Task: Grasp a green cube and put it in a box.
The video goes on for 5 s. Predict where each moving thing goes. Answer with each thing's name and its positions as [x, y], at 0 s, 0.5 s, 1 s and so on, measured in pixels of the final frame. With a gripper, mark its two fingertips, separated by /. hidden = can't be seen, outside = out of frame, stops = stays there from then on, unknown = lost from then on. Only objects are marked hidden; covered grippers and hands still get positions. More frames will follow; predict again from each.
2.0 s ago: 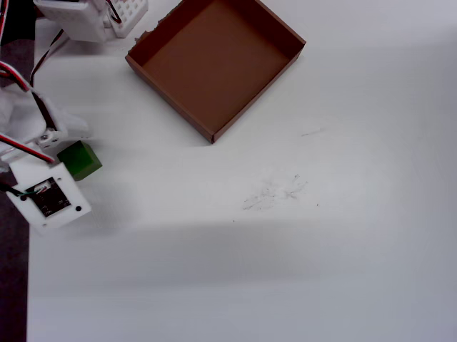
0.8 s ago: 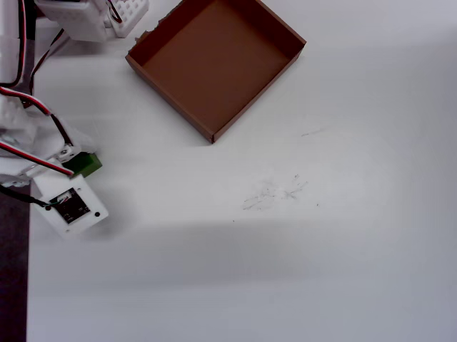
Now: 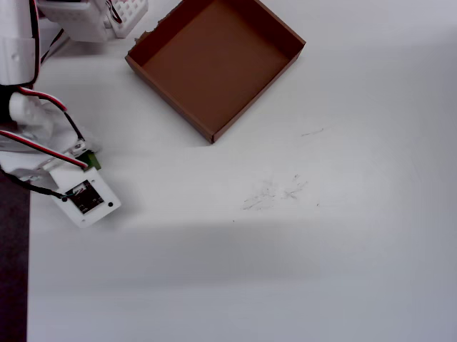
green cube: [79, 162] [80, 161] [83, 154] [98, 152] hidden hidden [216, 71] [211, 73] hidden hidden [206, 70]
gripper: [70, 177]/[84, 177] [70, 175]/[78, 175] [70, 167]/[79, 167] [107, 160]/[116, 161] [166, 129]/[176, 129] [209, 87]/[219, 86] [199, 81]/[208, 80] [194, 82]/[216, 81] [188, 85]/[227, 84] [186, 109]/[228, 111] [103, 134]/[120, 137]

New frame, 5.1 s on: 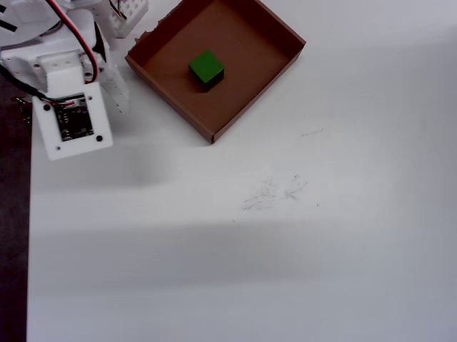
gripper: [88, 134]/[102, 137] [87, 105]/[92, 106] [91, 99]/[95, 100] [92, 99]/[100, 102] [92, 99]/[98, 100] [92, 100]/[100, 102] [93, 100]/[108, 104] stops

